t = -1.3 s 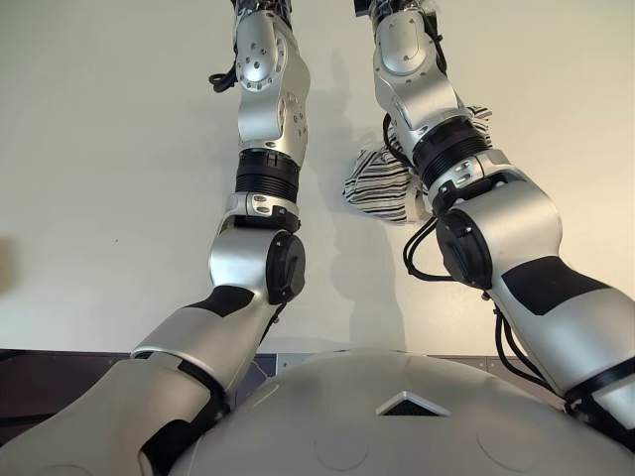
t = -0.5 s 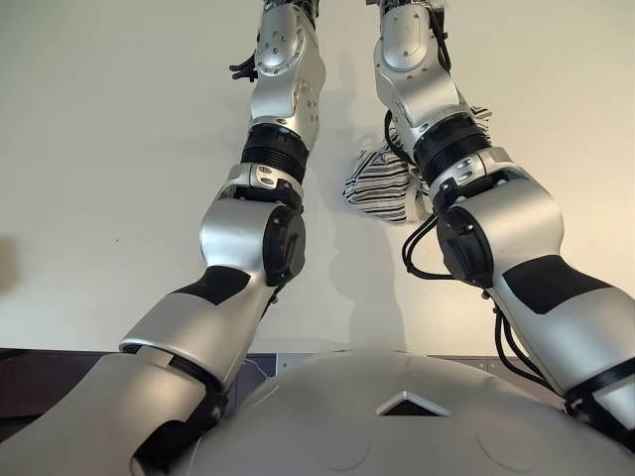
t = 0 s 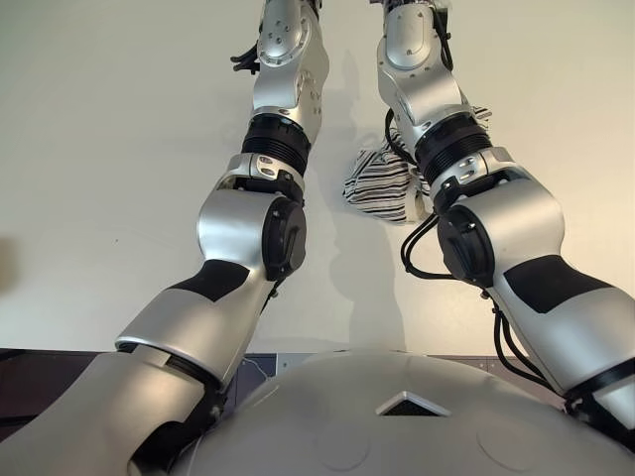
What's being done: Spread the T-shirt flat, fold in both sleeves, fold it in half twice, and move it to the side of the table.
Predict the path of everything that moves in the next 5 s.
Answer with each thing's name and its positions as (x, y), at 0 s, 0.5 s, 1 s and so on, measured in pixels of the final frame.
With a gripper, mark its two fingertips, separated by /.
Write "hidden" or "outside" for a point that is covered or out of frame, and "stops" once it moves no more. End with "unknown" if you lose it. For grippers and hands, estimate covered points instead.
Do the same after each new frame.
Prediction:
black and white striped T-shirt: (419, 165) (418, 170) (417, 175) (413, 183) (395, 196) (381, 196) (375, 205) (364, 204) (353, 199) (349, 190) (352, 185)
left gripper: outside outside outside (311, 179)/(340, 200) (295, 165)/(323, 187) (286, 191)/(306, 223) (279, 220)/(295, 254) (253, 162)/(271, 196) (198, 97)/(228, 128) (165, 113)/(201, 141) (217, 201)/(236, 231)
right gripper: outside outside outside (439, 195)/(431, 236) (416, 214)/(413, 253) (453, 192)/(443, 229) (481, 173)/(464, 210) (434, 177)/(425, 213) (426, 143)/(412, 183) (463, 116)/(438, 158) (474, 175)/(460, 208)

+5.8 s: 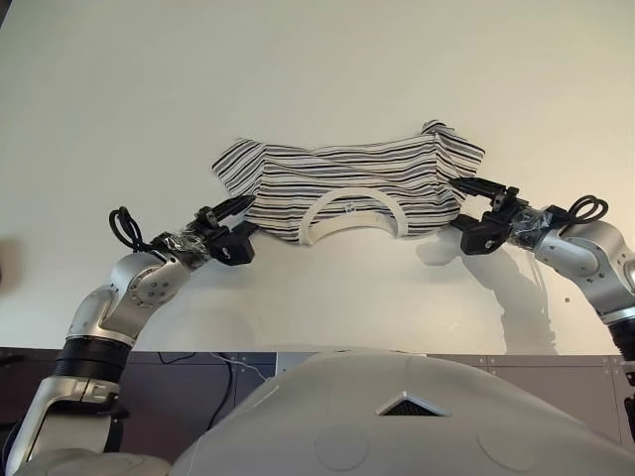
black and white striped T-shirt: (352, 185) (352, 185) (327, 69) (334, 43) (341, 16) (367, 87) (359, 194) stops
left gripper: (255, 196)/(259, 224) (248, 190)/(243, 204) (190, 0)/(195, 0) outside outside (219, 114)/(223, 121) (256, 266)/(261, 290) (130, 184)/(165, 193) (243, 187)/(268, 207) (228, 184)/(254, 205) (203, 146)/(233, 163)
right gripper: (449, 181)/(450, 221) (446, 206)/(451, 218) (476, 0)/(474, 0) outside outside (556, 50)/(550, 58) (464, 261)/(455, 283) (519, 186)/(491, 217) (492, 156)/(462, 180) (501, 163)/(470, 187) (459, 107)/(428, 127)

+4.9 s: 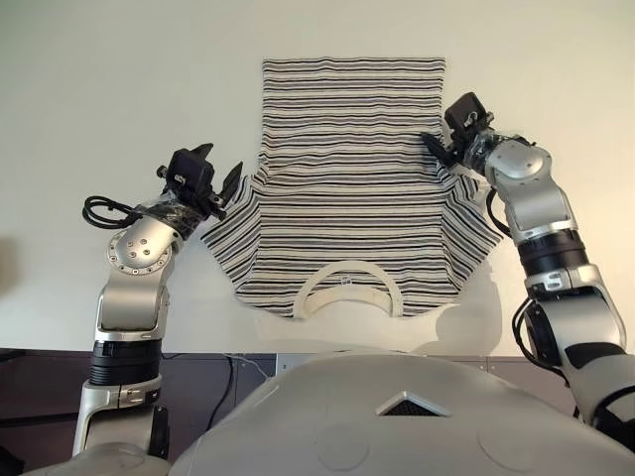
black and white striped T-shirt: (353, 193) (364, 184) (364, 184) (364, 184) (364, 184) (364, 184) (367, 184) stops
left gripper: (212, 144)/(242, 162) (165, 156)/(198, 170) (213, 216)/(220, 241) (225, 216)/(226, 238) (236, 216)/(232, 236) (228, 208)/(225, 220) (256, 208)/(253, 218) (293, 215)/(290, 228) (262, 181)/(273, 195) (187, 120)/(221, 131) (158, 99)/(201, 109)
right gripper: (451, 112)/(421, 134) (491, 85)/(457, 101) (550, 65)/(499, 80) (538, 83)/(491, 96) (527, 100)/(482, 111) (519, 102)/(474, 112) (520, 101)/(475, 112) (518, 99)/(474, 112) (512, 132)/(480, 152) (506, 189)/(493, 218) (497, 207)/(494, 237)

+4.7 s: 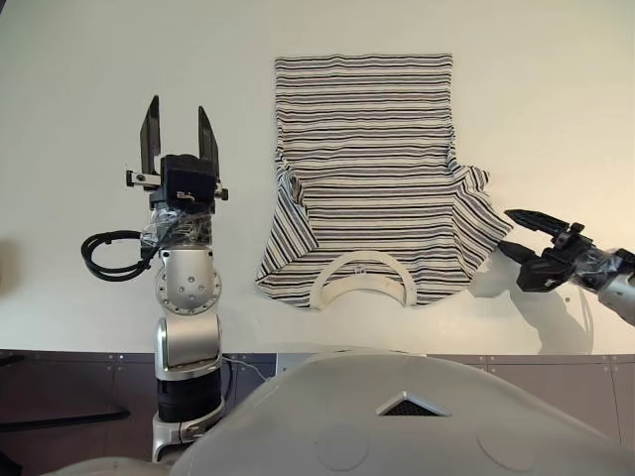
black and white striped T-shirt: (370, 183) (369, 183) (368, 183) (367, 182) (365, 182) (363, 182) (363, 181) (363, 181) (360, 187) (359, 161) (358, 139)
left gripper: (157, 95)/(200, 106) (159, 102)/(201, 111) (161, 108)/(203, 116) (172, 125)/(209, 134) (218, 184)/(235, 206) (265, 243)/(262, 277) (279, 264)/(271, 286) (281, 270)/(275, 282) (264, 249)/(264, 255) (267, 159)/(270, 164) (258, 88)/(268, 92)
right gripper: (504, 211)/(498, 244) (493, 204)/(492, 232) (482, 196)/(486, 220) (472, 196)/(479, 217) (463, 224)/(470, 249) (455, 251)/(461, 281) (442, 262)/(451, 283) (440, 268)/(449, 280) (458, 236)/(460, 243) (449, 149)/(446, 155) (444, 86)/(435, 93)

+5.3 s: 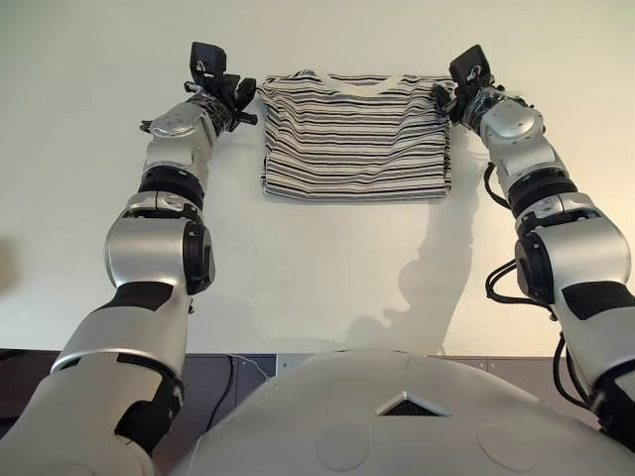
black and white striped T-shirt: (357, 137) (357, 137) (385, 153) (369, 182) (366, 186) (366, 186) (366, 186) (366, 186) (365, 194) (361, 194) (358, 169)
left gripper: (236, 77)/(254, 79) (167, 68)/(184, 59) (172, 99)/(189, 90) (173, 162)/(192, 158) (217, 182)/(235, 192) (269, 221)/(276, 246) (300, 234)/(298, 265) (312, 240)/(306, 263) (314, 257)/(309, 268) (307, 218)/(305, 228) (304, 126)/(309, 133)
right gripper: (451, 79)/(435, 87) (425, 73)/(418, 95) (455, 133)/(449, 161) (427, 189)/(420, 217) (430, 184)/(418, 213) (437, 230)/(436, 258) (425, 240)/(433, 269) (413, 244)/(424, 265) (418, 262)/(427, 272) (425, 229)/(427, 240) (421, 157)/(415, 169)

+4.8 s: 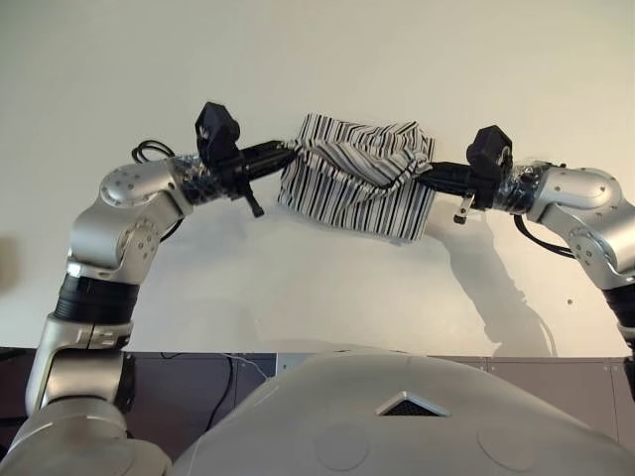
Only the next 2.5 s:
black and white striped T-shirt: (358, 177) (357, 157) (361, 151) (449, 104) (516, 95) (546, 95)
left gripper: (295, 145)/(298, 154) (317, 97)/(325, 103) (210, 79)/(229, 82) (184, 43)/(203, 38) (186, 28)/(204, 20) (209, 22)/(227, 14)
right gripper: (422, 167)/(417, 178) (419, 143)/(412, 155) (429, 54)/(407, 75) (487, 78)/(474, 88) (602, 22)/(586, 35) (530, 74)/(508, 85)

